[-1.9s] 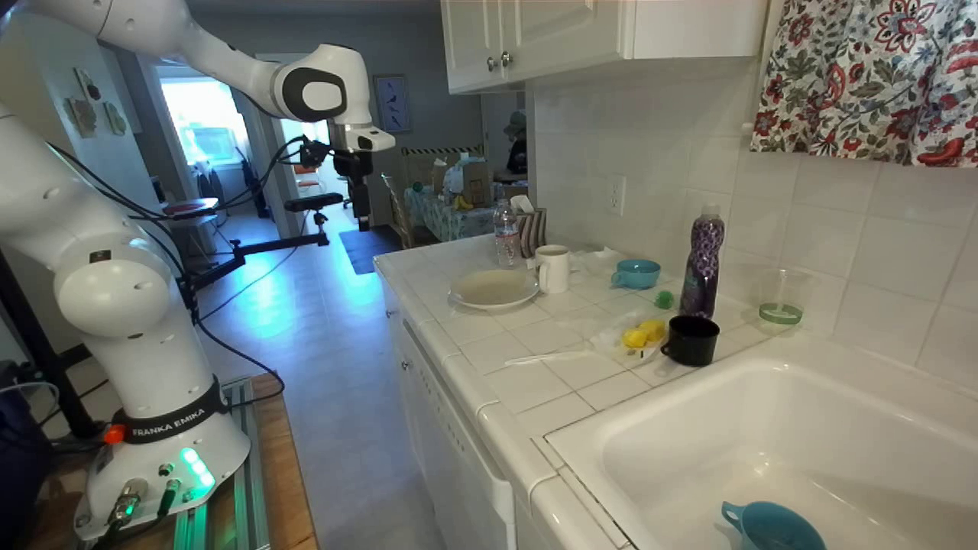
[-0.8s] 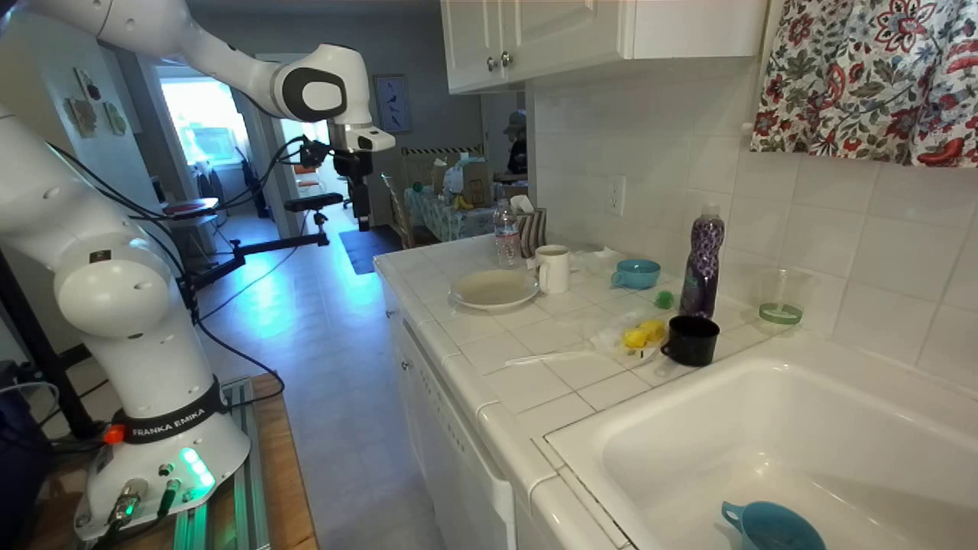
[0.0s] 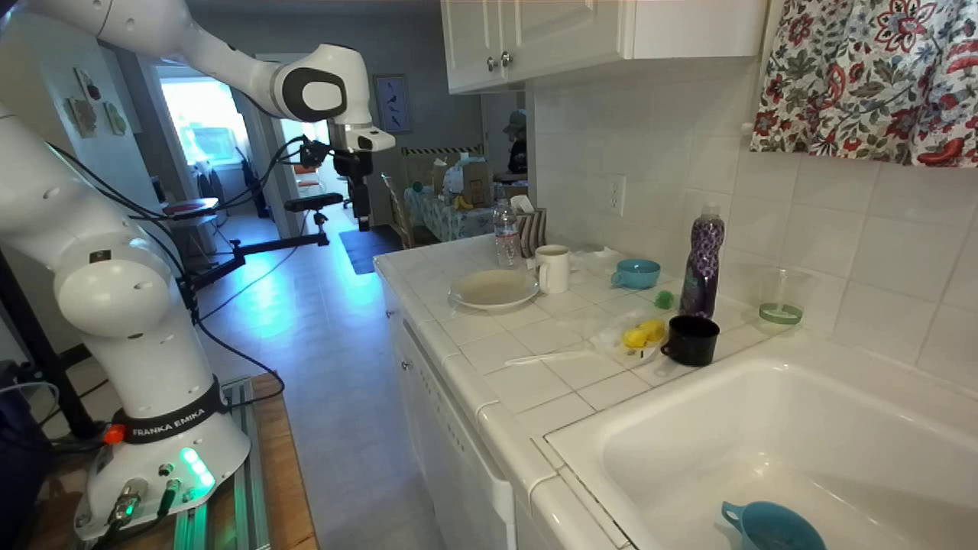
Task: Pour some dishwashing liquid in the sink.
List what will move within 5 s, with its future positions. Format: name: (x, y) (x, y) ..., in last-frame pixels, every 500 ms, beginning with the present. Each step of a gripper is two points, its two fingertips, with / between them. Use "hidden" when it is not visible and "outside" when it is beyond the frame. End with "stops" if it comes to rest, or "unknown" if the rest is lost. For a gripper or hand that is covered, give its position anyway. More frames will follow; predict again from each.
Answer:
gripper: (366, 230)/(361, 218) (366, 230)/(361, 218) (366, 231)/(361, 218) (368, 231)/(362, 219) (389, 237)/(380, 227) (403, 247)/(387, 236) (409, 252)/(390, 240) (412, 255)/(391, 245) (450, 275)/(430, 266) (515, 295)/(496, 277) (589, 278)/(561, 258)

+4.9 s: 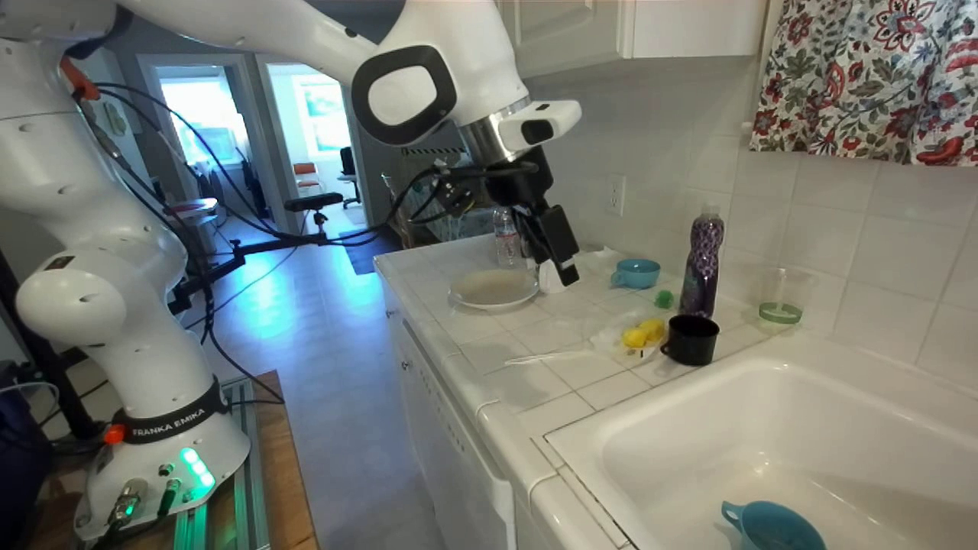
gripper: (571, 282)/(545, 263) (607, 280)/(578, 261) (616, 275)/(584, 259) (671, 261)/(626, 252) (729, 243)/(669, 234) (754, 291)/(687, 276) (764, 287)/(696, 273) (756, 267)/(689, 261) (764, 235)/(697, 238) (750, 239)/(687, 239) (742, 232)/(684, 234)

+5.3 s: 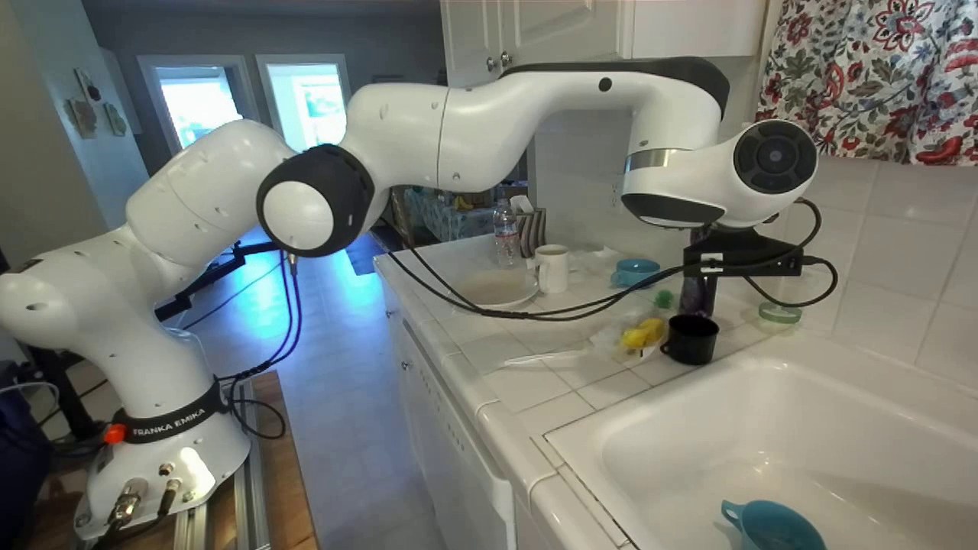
purple dish soap bottle: (701, 267) (701, 267) (701, 267) (697, 267) (696, 267) (697, 267) (696, 268) (691, 270) (701, 269) (720, 267) (742, 262)
gripper: (739, 227)/(683, 229) (730, 227)/(676, 230) (726, 233)/(676, 235) (712, 237)/(685, 237) (713, 237)/(685, 238) (725, 236)/(673, 236) (719, 233)/(668, 233) (705, 236)/(678, 236) (708, 237)/(685, 237) (734, 228)/(708, 229) (756, 221)/(728, 221)

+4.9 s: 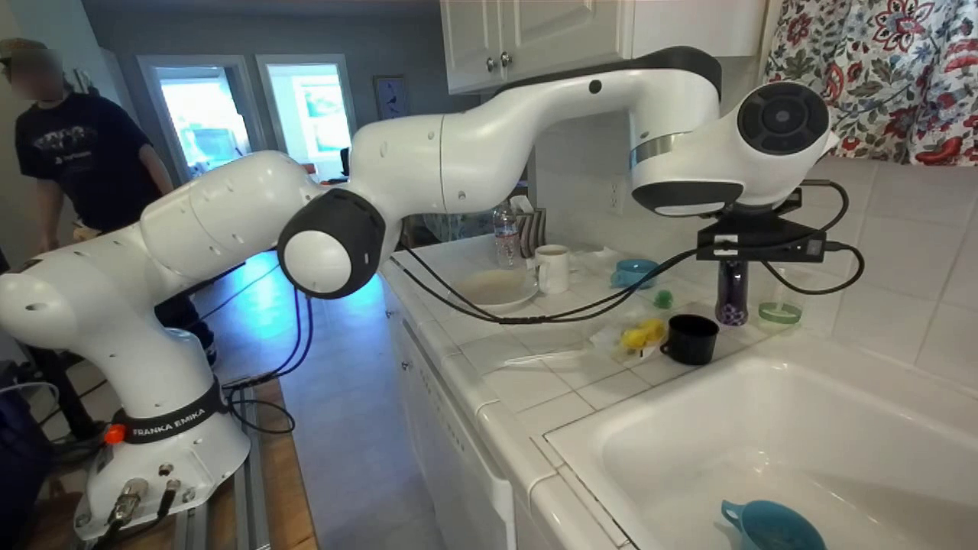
purple dish soap bottle: (735, 261) (758, 272) (778, 289) (786, 289) (780, 284) (779, 290) (769, 287) (743, 283) (721, 290) (708, 306) (698, 319)
gripper: (749, 221)/(722, 221) (777, 227)/(747, 228) (796, 247)/(763, 248) (805, 245)/(771, 247) (800, 238)/(766, 239) (795, 249)/(761, 250) (792, 250)/(759, 252) (753, 239)/(723, 241) (742, 244)/(712, 243) (727, 264)/(696, 261) (718, 273)/(688, 269)

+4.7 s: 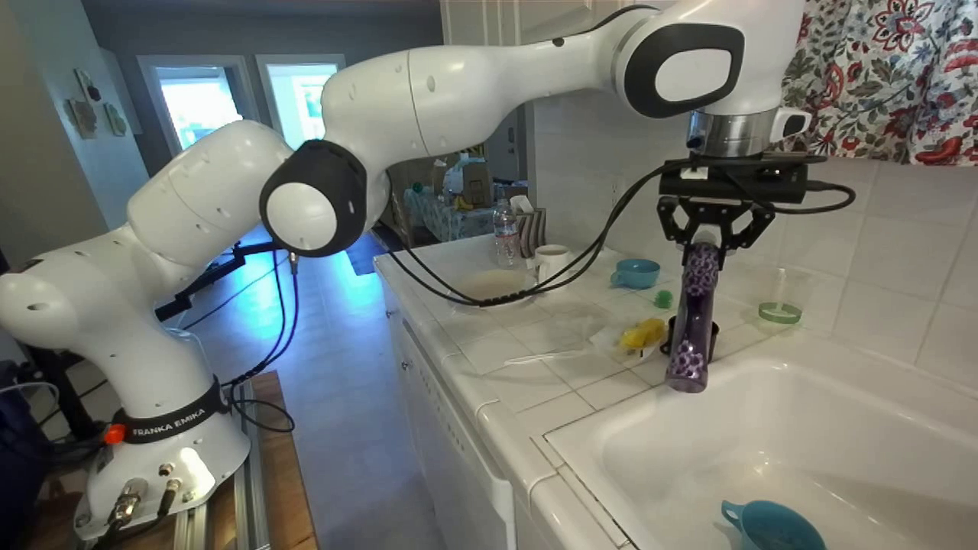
purple dish soap bottle: (697, 313) (700, 325) (711, 338) (724, 358) (746, 393) (763, 416) (756, 414) (750, 412) (750, 417) (762, 410) (745, 414)
gripper: (719, 269)/(689, 265) (722, 281)/(692, 277) (732, 291)/(700, 287) (756, 307)/(720, 301) (791, 334)/(750, 325) (827, 350)/(776, 345) (808, 340)/(758, 339) (783, 342)/(735, 340) (759, 359)/(709, 353) (752, 363)/(701, 355) (761, 358)/(708, 352)

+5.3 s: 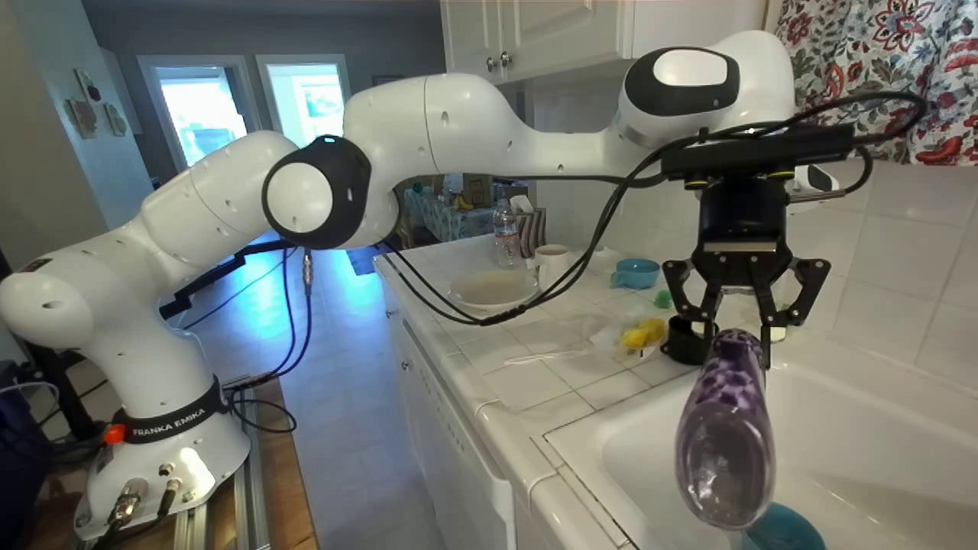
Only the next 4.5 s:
purple dish soap bottle: (727, 420) (722, 433) (755, 419) (806, 368) (858, 318) (877, 272) (829, 236) (791, 227) (772, 243) (763, 253)
gripper: (765, 366)/(715, 361) (785, 379)/(740, 373) (828, 368)/(787, 362) (895, 322)/(855, 320) (938, 260)/(899, 259) (914, 210)/(879, 208) (853, 181)/(821, 178) (820, 181)/(789, 178) (790, 193)/(760, 193) (782, 205)/(752, 207)

